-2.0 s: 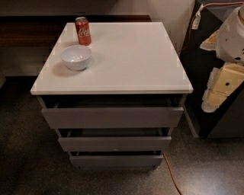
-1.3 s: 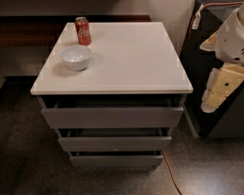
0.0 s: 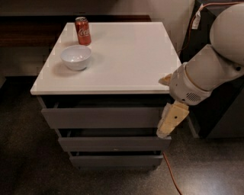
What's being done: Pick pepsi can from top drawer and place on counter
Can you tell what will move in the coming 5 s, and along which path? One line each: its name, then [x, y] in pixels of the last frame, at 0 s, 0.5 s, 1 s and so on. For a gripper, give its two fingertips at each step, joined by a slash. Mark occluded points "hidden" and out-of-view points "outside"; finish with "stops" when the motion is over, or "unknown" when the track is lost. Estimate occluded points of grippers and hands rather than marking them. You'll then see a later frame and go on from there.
gray drawer: [112, 110] [112, 110] [112, 110] [112, 110] [112, 110] [112, 110] [112, 110] [112, 112] [112, 115] stops
robot gripper: [159, 81]/[160, 136] [147, 88]/[148, 143] [133, 96]/[136, 149] [129, 101]/[134, 149] [129, 102]/[136, 148] [130, 104]/[137, 147] [130, 105]/[134, 138] [131, 110]/[132, 125] [132, 115]/[133, 125] stops

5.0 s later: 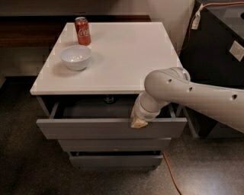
robot gripper: [131, 117]/[132, 127] [131, 117]/[131, 128] [130, 117]/[131, 128] [130, 117]/[131, 129] [129, 117]/[130, 131] [128, 116]/[131, 140] [127, 113]/[134, 161] [126, 115]/[129, 153] [126, 116]/[126, 142] [126, 116]/[126, 138] [126, 117]/[126, 138]

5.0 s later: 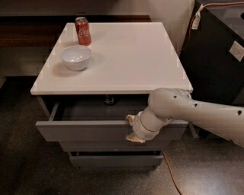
gray drawer: [112, 117] [112, 118] [112, 118] [112, 118] [112, 119] [112, 120] [112, 120] [112, 120] [112, 120] [112, 121] [112, 123]
blue pepsi can: [109, 96] [109, 96] [109, 96] [109, 96] [109, 97] [109, 99] [109, 99] [109, 99] [109, 99] [109, 100] [108, 102]
robot gripper: [126, 117]/[126, 138] [126, 117]/[126, 138] [126, 117]/[127, 141] [126, 117]/[128, 148] [128, 116]/[132, 157] [129, 115]/[137, 166] [132, 111]/[139, 167] [131, 108]/[137, 162] [130, 109]/[136, 158] [129, 112]/[134, 155] [128, 122]/[132, 151]

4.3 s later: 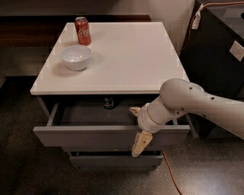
gray drawer: [112, 120] [112, 122] [111, 125] [111, 126] [111, 127] [111, 130] [111, 133] [111, 136] [111, 138] [111, 141] [111, 142]
blue pepsi can: [109, 99] [109, 101] [108, 104] [108, 106] [108, 107] [108, 110] [108, 114] [108, 118] [107, 121] [107, 125] [107, 125]
robot gripper: [130, 109]/[135, 156] [128, 119]/[132, 152] [127, 128]/[130, 149] [127, 134]/[128, 147] [126, 135]/[128, 149] [125, 140]/[127, 155] [123, 146]/[125, 162] [121, 153]/[124, 170] [120, 157]/[124, 174] [121, 157]/[131, 190] [122, 142]/[141, 193]

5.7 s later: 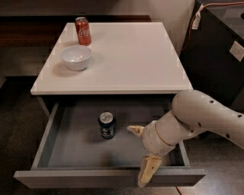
blue pepsi can: [107, 125] [107, 125] [107, 125] [107, 125] [107, 125] [107, 125] [107, 125] [106, 125] [104, 126] [103, 124] [101, 120]
robot gripper: [127, 128]/[141, 185] [124, 115]/[132, 169] [122, 109]/[123, 159] [119, 106]/[116, 152] [119, 104]/[110, 148] [116, 104]/[106, 145] [114, 104]/[102, 144] [107, 111]/[100, 136] [103, 114]/[99, 132] [100, 111]/[97, 130] [98, 105]/[97, 126]

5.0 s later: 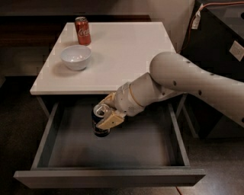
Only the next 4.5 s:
blue pepsi can: [101, 120] [104, 111] [107, 102] [110, 93] [113, 83] [116, 73] [119, 66] [123, 61] [125, 61] [126, 61]
robot gripper: [98, 105]/[97, 126] [101, 95]/[100, 117] [104, 85]/[103, 108] [107, 76]/[106, 98] [111, 66]/[109, 87] [115, 57]/[112, 76] [119, 50]/[115, 68] [122, 46]/[119, 63] [123, 46]/[121, 64] [124, 47]/[123, 66]

